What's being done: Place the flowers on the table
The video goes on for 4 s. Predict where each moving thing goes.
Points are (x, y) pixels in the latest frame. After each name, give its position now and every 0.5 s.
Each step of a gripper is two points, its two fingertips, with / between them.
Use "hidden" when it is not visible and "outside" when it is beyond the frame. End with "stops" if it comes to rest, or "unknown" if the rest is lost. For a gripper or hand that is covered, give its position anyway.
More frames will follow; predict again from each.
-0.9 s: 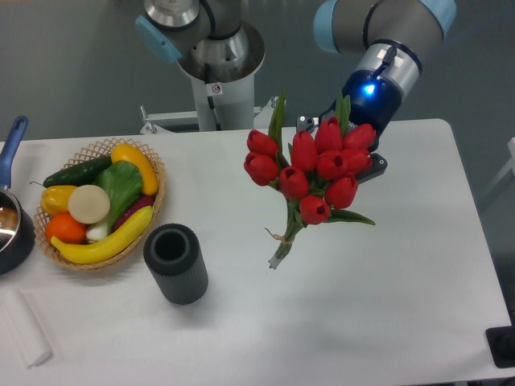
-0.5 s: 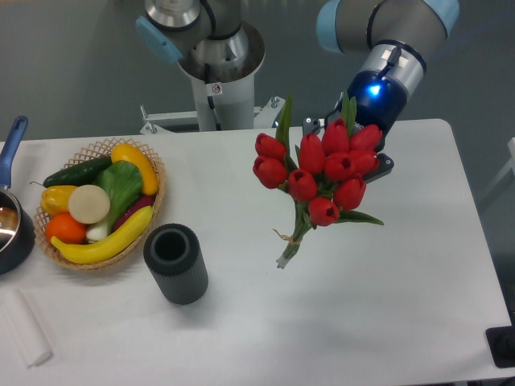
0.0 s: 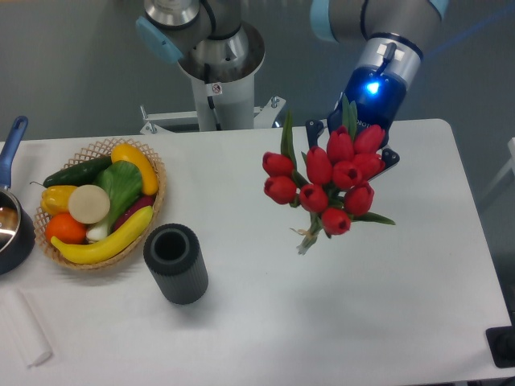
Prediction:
red tulip bouquet: (327, 183) (333, 184) (329, 204) (324, 223) (332, 240) (335, 253) (337, 265) stops
gripper: (326, 205)/(317, 201) (340, 199)/(330, 196) (343, 211)/(335, 210) (335, 213)/(328, 210) (341, 234)/(336, 231) (343, 253)/(336, 248) (358, 258)/(322, 235) (374, 215)/(328, 197) (407, 141)/(367, 110)

